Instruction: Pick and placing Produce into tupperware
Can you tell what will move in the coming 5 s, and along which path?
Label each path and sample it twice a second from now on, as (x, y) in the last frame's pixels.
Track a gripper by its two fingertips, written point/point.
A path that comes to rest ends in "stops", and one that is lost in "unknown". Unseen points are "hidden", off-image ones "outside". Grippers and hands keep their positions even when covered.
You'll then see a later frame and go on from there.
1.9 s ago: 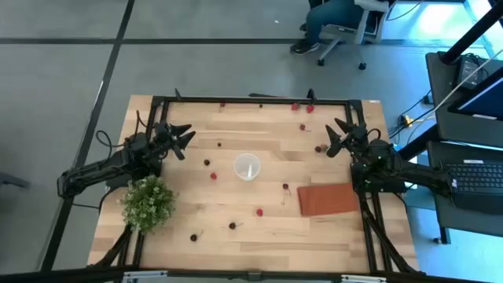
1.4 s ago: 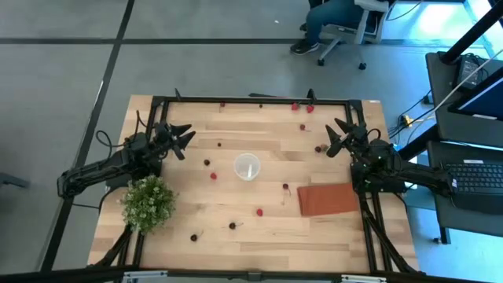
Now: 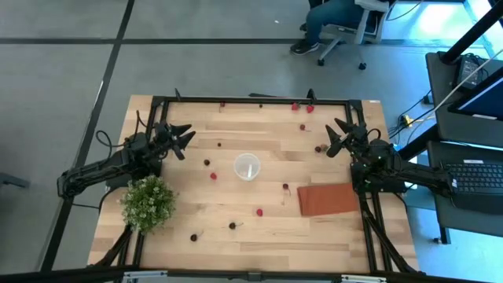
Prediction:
robot's left gripper: (192, 126)/(196, 132) (192, 126)/(196, 132) (191, 125)/(195, 131) (191, 124)/(195, 130) (191, 123)/(196, 131) (192, 125)/(196, 133) (198, 133)/(201, 143) (212, 131)/(218, 139) (211, 124)/(217, 133) (211, 139)/(218, 146) (216, 140)/(223, 147)
robot's right gripper: (327, 125)/(335, 119) (328, 123)/(335, 118) (328, 123)/(335, 117) (328, 123)/(335, 117) (326, 126)/(332, 119) (318, 138)/(323, 130) (319, 138)/(323, 128) (319, 138)/(323, 128) (319, 138)/(323, 128) (320, 134)/(326, 126) (321, 133)/(326, 125)

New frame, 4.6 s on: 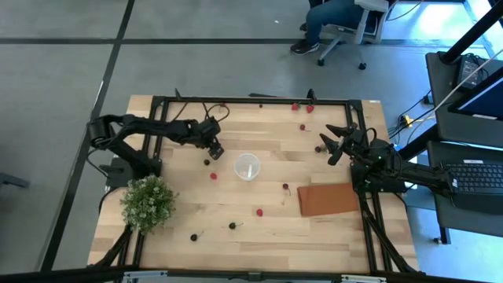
robot's left gripper: (211, 140)/(218, 147) (216, 140)/(223, 147) (216, 143)/(222, 148) (216, 144)/(221, 148) (215, 146)/(218, 149) (218, 145)/(219, 147) (242, 145)/(243, 147) (248, 158)/(248, 160) (246, 166)/(247, 168) (247, 165)/(248, 169) (243, 159)/(245, 166)

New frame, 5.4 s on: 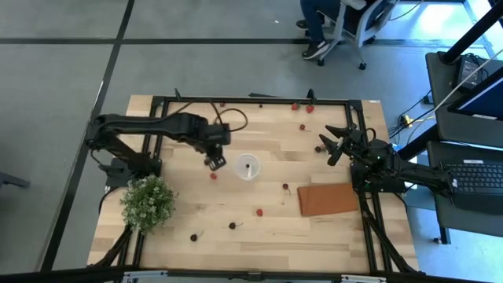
robot's left gripper: (213, 146)/(217, 153) (196, 144)/(203, 152) (202, 153)/(209, 160) (204, 157)/(211, 164) (204, 157)/(212, 163) (203, 159)/(211, 166) (206, 162)/(210, 165) (215, 153)/(219, 156) (248, 147)/(250, 152) (248, 164)/(250, 168) (247, 164)/(249, 169)

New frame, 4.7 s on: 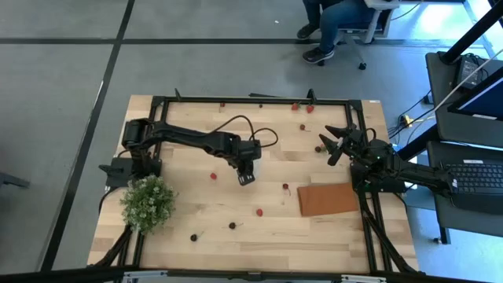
red raspberry: (213, 176) (213, 176) (213, 176) (213, 176) (213, 176) (213, 176) (213, 176) (213, 176) (213, 176) (213, 176) (231, 160)
robot's left gripper: (247, 165)/(249, 169) (248, 164)/(250, 169) (247, 163)/(250, 171) (230, 149)/(234, 158) (211, 151)/(212, 161) (217, 168)/(215, 177) (218, 171)/(215, 180) (216, 171)/(215, 180) (216, 173)/(214, 181) (215, 175)/(215, 179) (234, 157)/(234, 162)

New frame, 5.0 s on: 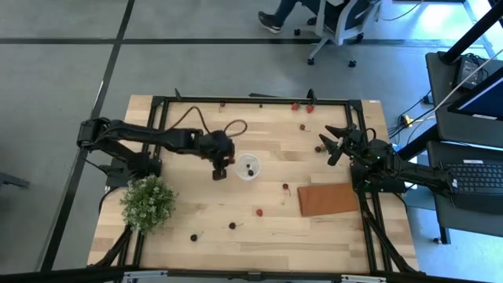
dark cherry: (251, 173) (251, 173) (251, 173) hidden hidden hidden hidden hidden (238, 170) stops
red raspberry: (231, 160) hidden hidden hidden hidden hidden hidden hidden (242, 175) stops
robot's left gripper: (234, 157)/(234, 162) (248, 155)/(248, 160) (246, 167)/(246, 172) (245, 168)/(245, 172) (245, 167)/(245, 173) (249, 164)/(248, 173) (255, 148)/(256, 157) (249, 152)/(249, 162) (241, 186)/(240, 198) (239, 213)/(238, 224) (243, 208)/(245, 218)

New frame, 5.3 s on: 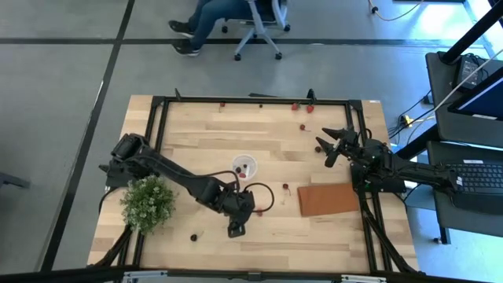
robot's left gripper: (244, 208)/(246, 218) (242, 211)/(244, 225) (231, 213)/(232, 228) (231, 216)/(234, 230) (232, 217)/(235, 230) (232, 220)/(234, 229) (231, 221)/(232, 227) (231, 215)/(232, 220) (241, 176)/(244, 181) (242, 162)/(245, 166) (242, 161)/(245, 166)
robot's right gripper: (316, 137)/(322, 129) (316, 137)/(322, 129) (313, 150)/(317, 141) stops

